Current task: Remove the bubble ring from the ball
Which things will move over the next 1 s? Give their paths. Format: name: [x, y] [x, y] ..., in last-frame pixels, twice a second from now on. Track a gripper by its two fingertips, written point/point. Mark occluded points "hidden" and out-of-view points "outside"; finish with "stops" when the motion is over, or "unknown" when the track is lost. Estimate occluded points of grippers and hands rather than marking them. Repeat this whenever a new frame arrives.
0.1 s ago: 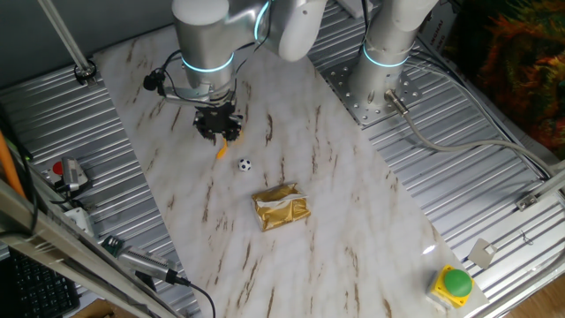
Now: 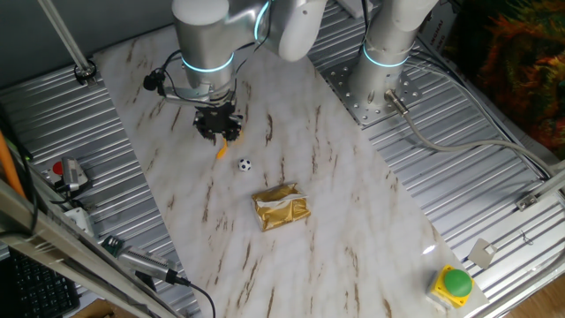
gripper: [225, 146]/[218, 145] [235, 145]/[208, 143] [236, 145]/[207, 142]

